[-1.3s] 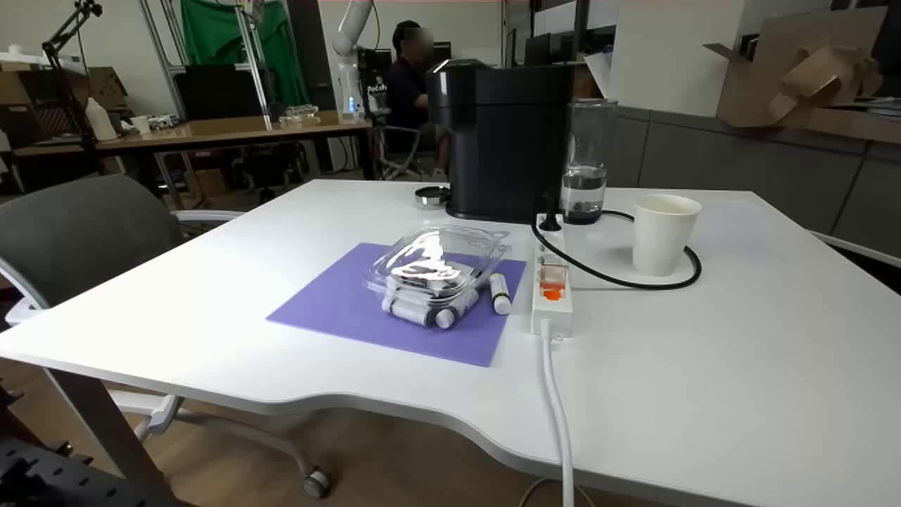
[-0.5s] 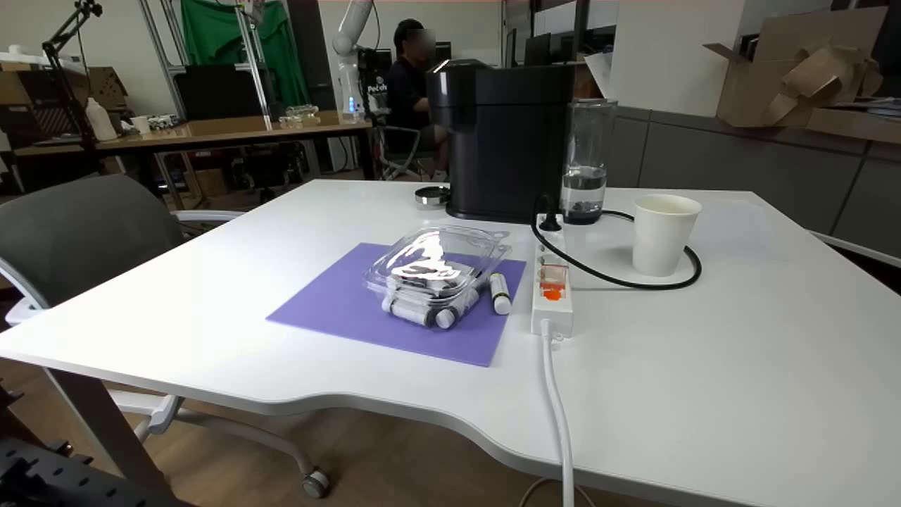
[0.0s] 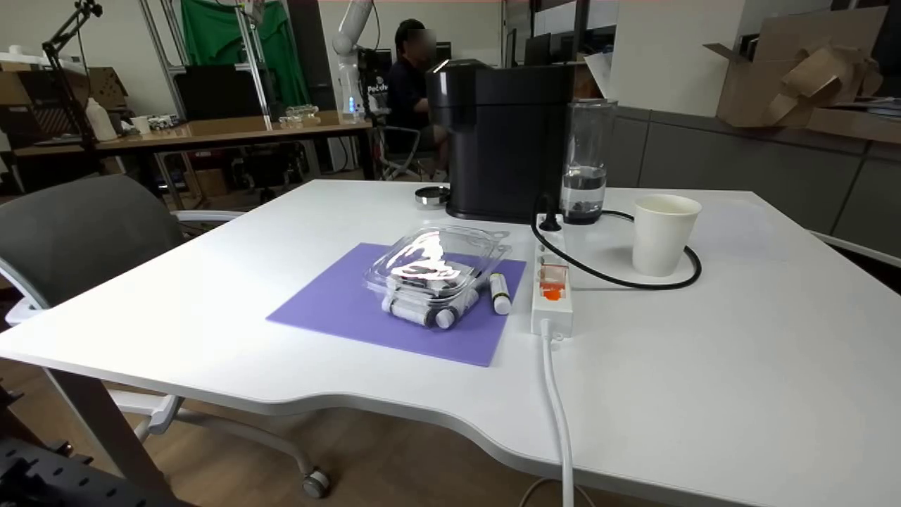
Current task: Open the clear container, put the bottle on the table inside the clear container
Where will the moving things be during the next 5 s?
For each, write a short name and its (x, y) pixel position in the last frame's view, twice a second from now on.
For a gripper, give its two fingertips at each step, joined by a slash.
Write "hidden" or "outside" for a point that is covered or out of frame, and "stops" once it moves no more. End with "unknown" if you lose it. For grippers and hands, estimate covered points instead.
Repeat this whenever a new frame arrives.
black two-finger gripper: outside outside outside (423, 89)/(508, 96) (470, 154)/(546, 158) (463, 188)/(536, 194) (452, 206)/(524, 213) (459, 214)/(528, 221) (465, 222)/(530, 229) (457, 225)/(521, 233) (446, 228)/(510, 238)

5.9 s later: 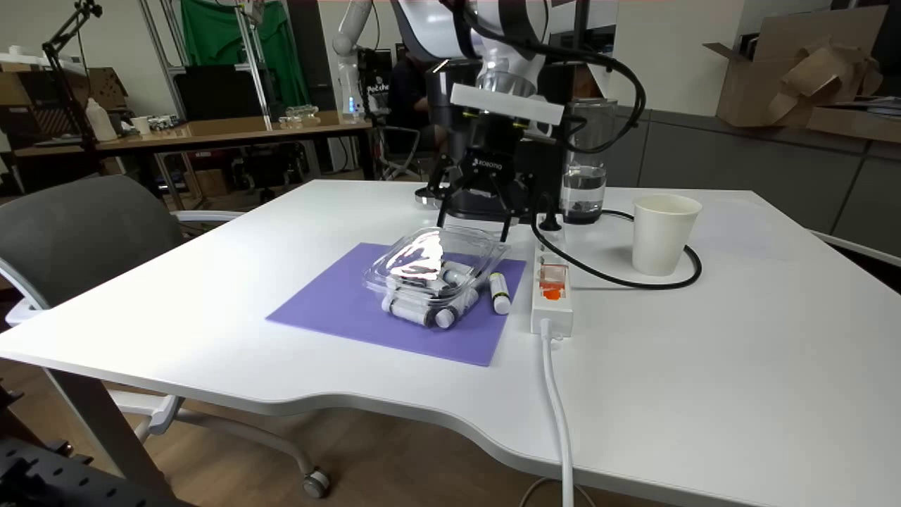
clear plastic container with hinged lid: (435, 276) (434, 276) (432, 276) (423, 273) (417, 266) (411, 256) (397, 250) (386, 256) (383, 267) (379, 278) (379, 279)
black two-finger gripper: (438, 231)/(501, 242) (434, 235)/(497, 250) (431, 235)/(494, 251) (414, 228)/(476, 245) (398, 199)/(459, 215) (358, 181)/(421, 203) (319, 171)/(386, 188) (338, 163)/(407, 173) (395, 153)/(464, 160) (451, 143)/(521, 146) (451, 169)/(523, 172)

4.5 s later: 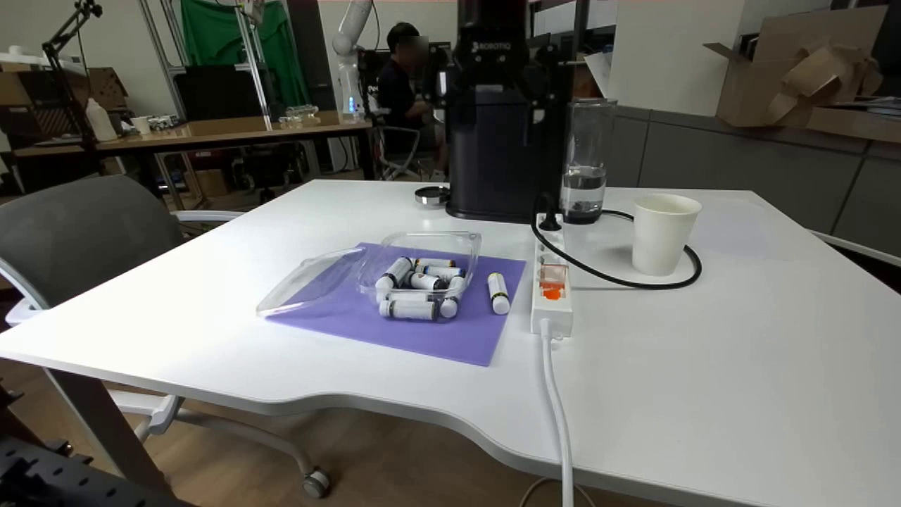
clear plastic container with hinged lid: (379, 279) (379, 279) (379, 279) (379, 279) (379, 279) (379, 279) (379, 279) (379, 279) (376, 278) (366, 276) (358, 274)
black two-finger gripper: (455, 142)/(525, 145) (451, 171)/(523, 174) (448, 200)/(521, 203) (458, 214)/(530, 213) (468, 235)/(528, 231) (483, 261)/(513, 258) (490, 286)/(498, 286) (483, 299)/(508, 298) (475, 290)/(533, 287) (464, 283)/(532, 278) (457, 281)/(523, 275)

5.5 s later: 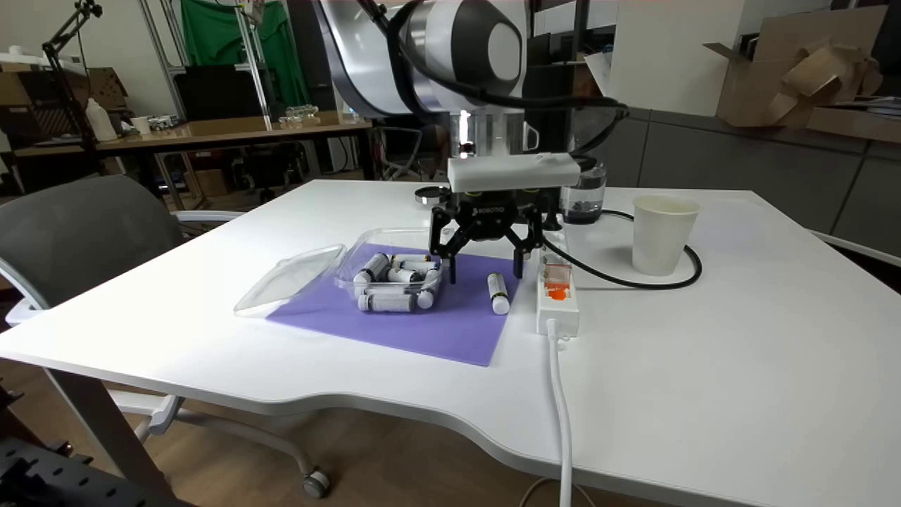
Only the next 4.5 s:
small white bottle with yellow band: (500, 293) (499, 293) (499, 293) (498, 290) (500, 249) (480, 200) (419, 196) (409, 220) (407, 247) (405, 262)
black two-finger gripper: (453, 284)/(518, 279) (465, 290)/(515, 286) (476, 295)/(511, 292) (487, 297)/(508, 296) (489, 257)/(510, 254) (470, 206)/(490, 203) (408, 203)/(428, 200) (385, 217)/(419, 214) (368, 233)/(418, 230) (359, 242)/(418, 238)

